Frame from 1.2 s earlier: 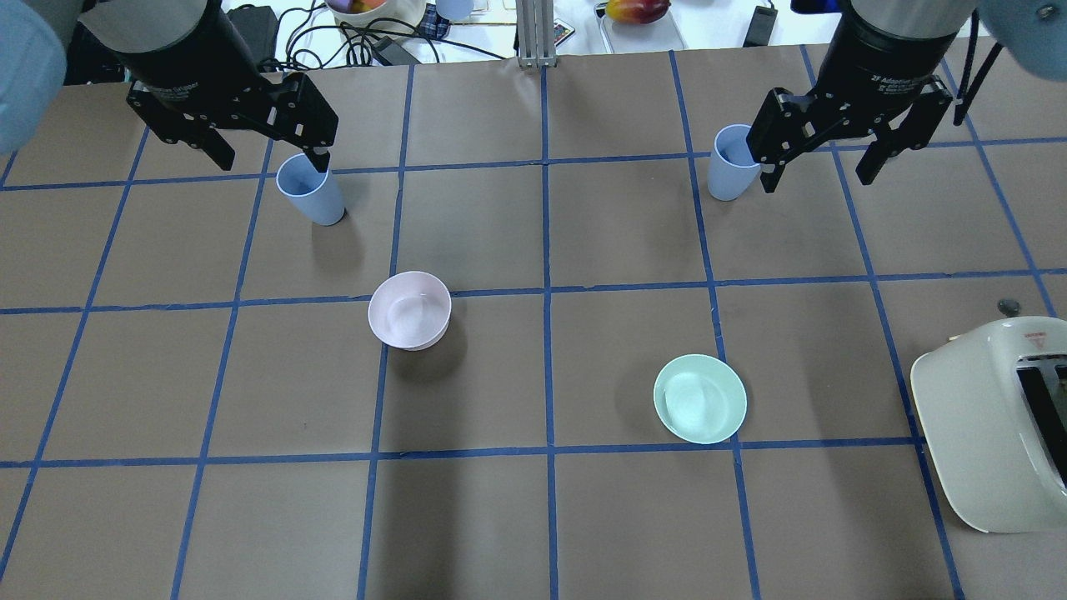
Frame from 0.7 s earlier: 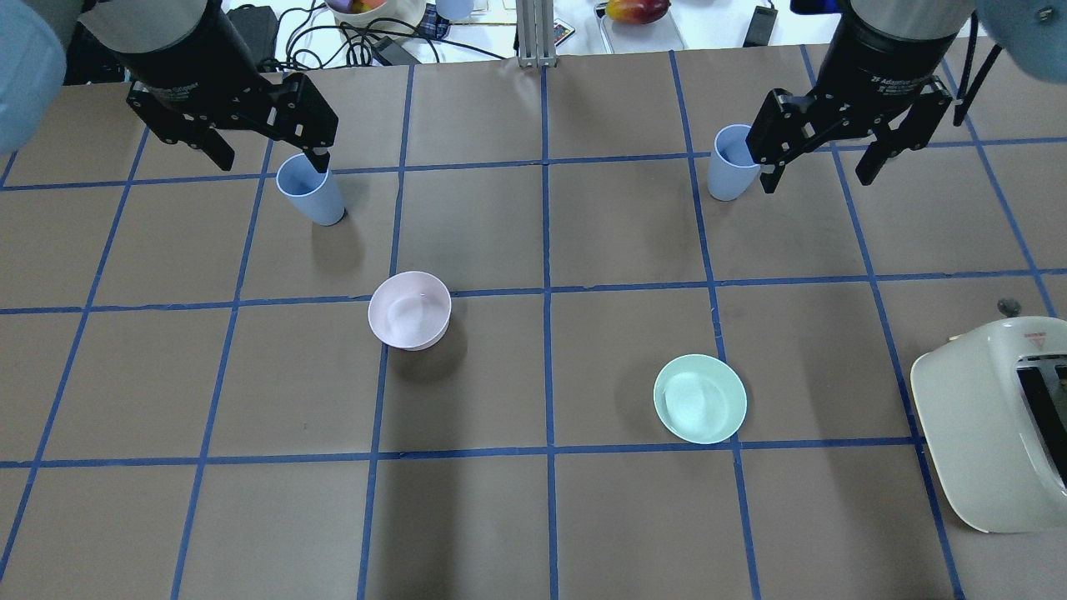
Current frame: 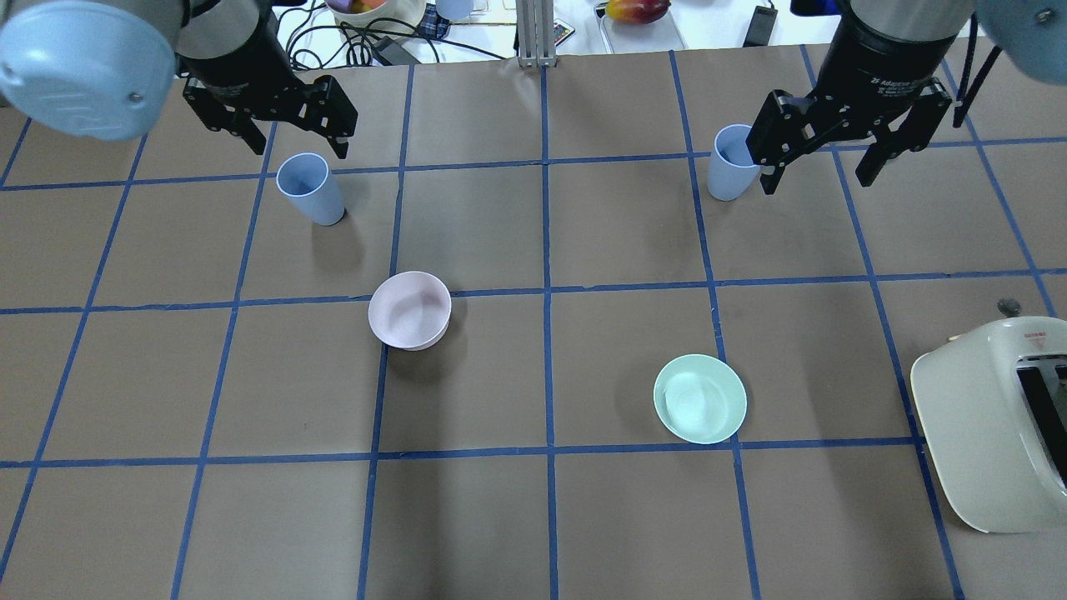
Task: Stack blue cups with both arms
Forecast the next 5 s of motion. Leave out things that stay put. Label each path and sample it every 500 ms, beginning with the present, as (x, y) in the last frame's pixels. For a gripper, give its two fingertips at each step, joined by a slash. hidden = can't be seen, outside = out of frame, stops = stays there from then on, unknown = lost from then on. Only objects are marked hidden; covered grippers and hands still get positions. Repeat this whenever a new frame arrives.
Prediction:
blue cup: (312, 188) (312, 188) (312, 188) (317, 184) (422, 183) (523, 252) (551, 298) (558, 307) stops
robot's left gripper: (267, 149)/(341, 152) (281, 157)/(341, 164) (303, 179)/(344, 184) (333, 179)/(337, 180) (440, 165)/(443, 165) (553, 248)/(556, 248) (577, 302)/(582, 302) (507, 255)/(562, 257) (390, 187)/(466, 191) (290, 204)/(378, 212) (258, 186)/(346, 193)
robot's right gripper: (769, 188)/(856, 181) (766, 189)/(854, 183) (764, 188)/(850, 182) (763, 165)/(850, 164) (744, 112)/(818, 109) (743, 112)/(806, 106) (740, 123)/(799, 117) (736, 137)/(794, 132) (734, 152)/(791, 147) (741, 165)/(777, 163) (760, 162)/(763, 162)

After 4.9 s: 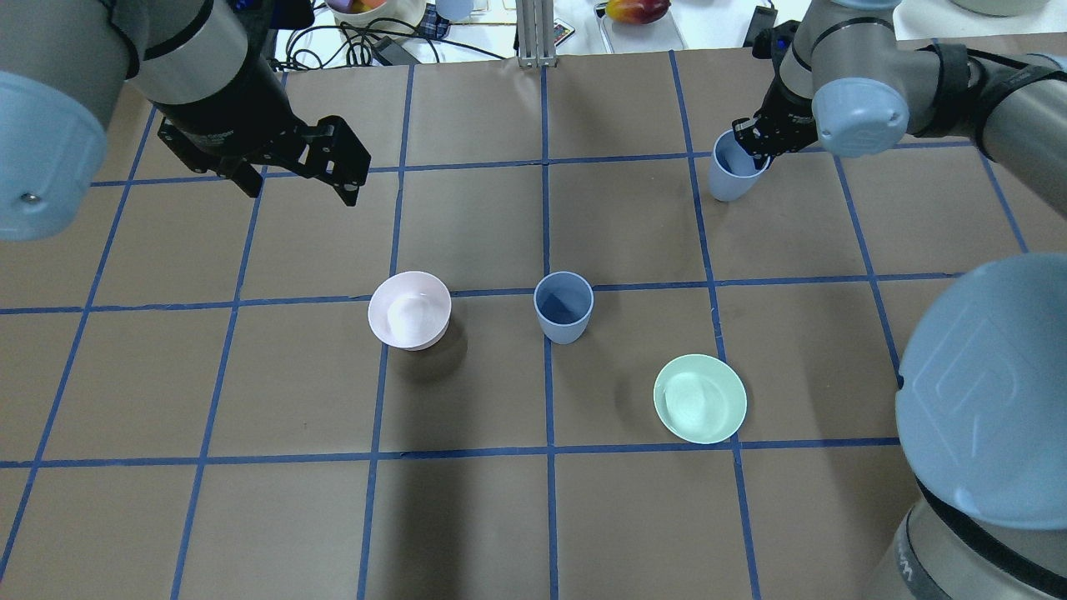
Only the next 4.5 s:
blue cup: (737, 165) (681, 200) (624, 234) (573, 266) (570, 275) (567, 284) stops
robot's left gripper: (263, 191)/(351, 198) (239, 175)/(327, 180) stops
robot's right gripper: (759, 163)/(762, 163) (726, 165)/(729, 166) (632, 228)/(635, 229) (605, 267)/(608, 267) (592, 277)/(595, 277) (593, 276)/(598, 277) (579, 251)/(637, 260) (674, 184)/(748, 185) (755, 189)/(839, 186) (741, 198)/(828, 199)

